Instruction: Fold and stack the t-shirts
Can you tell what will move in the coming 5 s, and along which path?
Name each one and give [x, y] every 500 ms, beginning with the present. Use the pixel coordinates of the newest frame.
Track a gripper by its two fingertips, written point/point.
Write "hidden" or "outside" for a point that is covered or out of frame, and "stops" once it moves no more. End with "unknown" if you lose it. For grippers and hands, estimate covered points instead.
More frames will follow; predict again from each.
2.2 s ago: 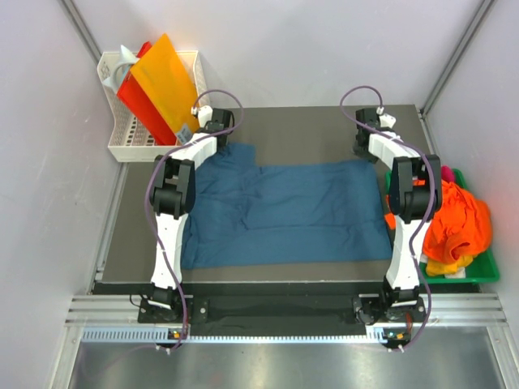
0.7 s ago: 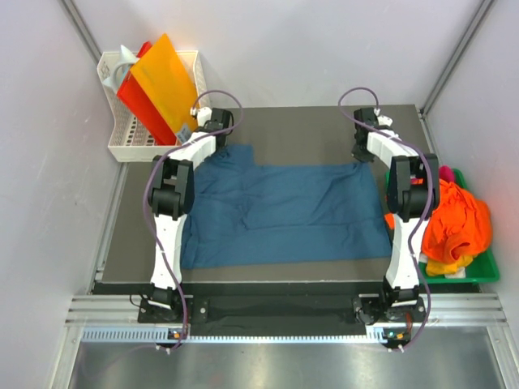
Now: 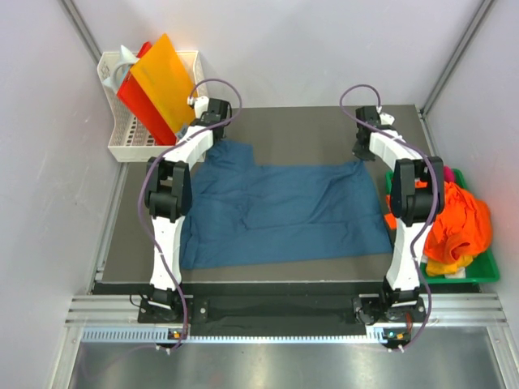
blue t-shirt: [279, 208] [279, 206] [278, 204] [278, 203] [277, 203] [277, 203] [278, 205] [278, 207] [278, 210] [279, 216] [280, 225]
robot's left gripper: [209, 141]/[209, 141] [208, 133]/[208, 133] [206, 125]/[206, 125] [200, 115]/[200, 115] [192, 125]/[192, 125] [186, 126]/[186, 126] [179, 137]/[179, 137] [179, 154]/[179, 154] [176, 152]/[176, 152] [174, 171]/[174, 171] [175, 195]/[175, 195]
robot's right gripper: [363, 159]/[363, 159] [370, 163]/[370, 163] [372, 154]/[372, 154] [374, 159]/[374, 159] [379, 163]/[379, 163] [382, 166]/[382, 166] [387, 167]/[387, 167] [386, 168]/[386, 168] [387, 165]/[387, 165] [390, 176]/[390, 176] [386, 196]/[386, 196]

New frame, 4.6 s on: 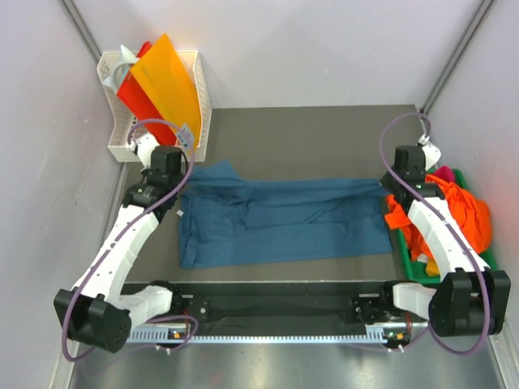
robot's left gripper: [174, 177]/[174, 177] [175, 198]/[175, 198] [179, 210]/[179, 210] [185, 224]/[185, 224] [185, 232]/[185, 232] [181, 231]/[194, 222] [193, 209]/[200, 204] [195, 221]/[202, 217] [201, 206]/[208, 202] [205, 214]/[212, 211] [206, 214]/[213, 210]
robot's right gripper: [390, 180]/[390, 180] [385, 198]/[385, 198] [384, 204]/[384, 204] [382, 215]/[382, 215] [382, 220]/[382, 221] [372, 207]/[385, 216] [363, 189]/[373, 195] [361, 206]/[373, 213] [292, 189]/[306, 189] [248, 214]/[261, 208] [243, 214]/[255, 208]

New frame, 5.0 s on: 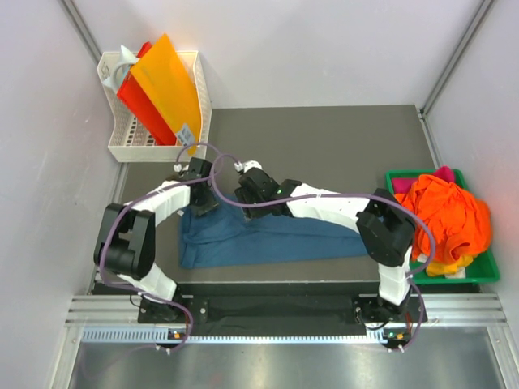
robot's left gripper: [207, 214]/[214, 210] [218, 205]/[226, 202] [224, 210]/[233, 207] [225, 217]/[231, 216] [228, 218]/[228, 218] [227, 228]/[227, 228] [224, 249]/[224, 249] [225, 265]/[228, 264] [231, 219]/[245, 217] [216, 232]/[224, 230] [213, 233]/[220, 231]
robot's right gripper: [246, 213]/[259, 208] [275, 201]/[286, 198] [276, 203]/[288, 201] [279, 204]/[290, 201] [279, 203]/[290, 201] [279, 203]/[290, 201] [279, 205]/[290, 203] [279, 205]/[290, 203] [279, 203]/[291, 201] [299, 202]/[311, 201] [314, 201]/[326, 201]

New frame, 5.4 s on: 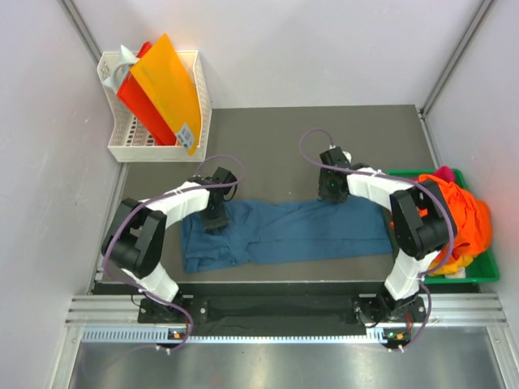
robot's left gripper: [213, 233]/[220, 231] [213, 232]/[219, 230] [205, 217]/[212, 214] [204, 217]/[210, 215] [205, 216]/[210, 215] [210, 215]/[210, 215] [210, 214]/[210, 214] [209, 190]/[215, 188] [219, 208]/[219, 208] [209, 220]/[209, 220] [213, 215]/[213, 215]
robot's right gripper: [323, 199]/[334, 201] [328, 184]/[338, 187] [322, 173]/[335, 175] [330, 216]/[343, 217] [329, 218]/[342, 220] [330, 228]/[335, 228] [319, 231]/[335, 233] [313, 205]/[341, 207] [317, 202]/[318, 202] [313, 201]/[315, 201] [317, 196]/[319, 196]

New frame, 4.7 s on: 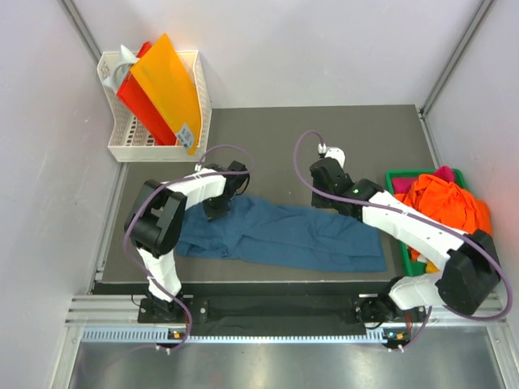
blue t-shirt: [277, 231] [283, 227] [294, 220] [299, 213] [300, 209] [300, 208] [300, 208] [300, 208] [300, 208] [298, 209] [283, 211]
robot's left gripper: [210, 220]/[210, 220] [219, 206]/[219, 206] [243, 176]/[243, 176] [259, 159]/[259, 159] [260, 164]/[261, 164] [232, 184]/[233, 184] [229, 205]/[229, 205] [257, 212]/[257, 212] [276, 211]/[276, 211] [275, 215]/[275, 215] [242, 217]/[242, 217]
robot's right gripper: [315, 198]/[316, 198] [319, 198]/[322, 198] [326, 199]/[330, 199] [333, 204]/[338, 203] [330, 202]/[337, 202] [285, 166]/[290, 166] [278, 174]/[282, 173] [312, 173]/[320, 173] [323, 200]/[330, 200] [324, 196]/[332, 197] [323, 196]/[332, 196]

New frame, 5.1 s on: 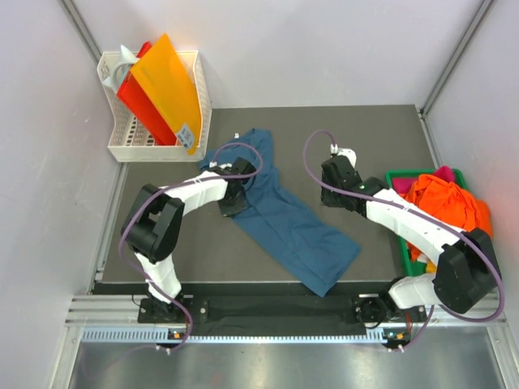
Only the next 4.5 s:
blue t-shirt: [277, 211] [277, 211] [277, 211] [280, 212] [289, 215] [297, 217] [298, 218] [298, 218] [298, 216] [299, 213]
robot's left gripper: [232, 216]/[232, 216] [239, 176]/[239, 176] [249, 161]/[249, 161] [244, 155]/[244, 155] [281, 158]/[281, 158] [282, 168]/[282, 168] [259, 167]/[259, 167] [264, 201]/[264, 201] [267, 214]/[267, 214] [266, 218]/[266, 218]
robot's right gripper: [324, 198]/[334, 198] [324, 200]/[333, 200] [322, 193]/[331, 193] [322, 194]/[332, 194] [326, 192]/[336, 192] [325, 188]/[334, 188] [302, 162]/[302, 162] [293, 166]/[293, 166] [294, 157]/[295, 157] [293, 147]/[294, 148]

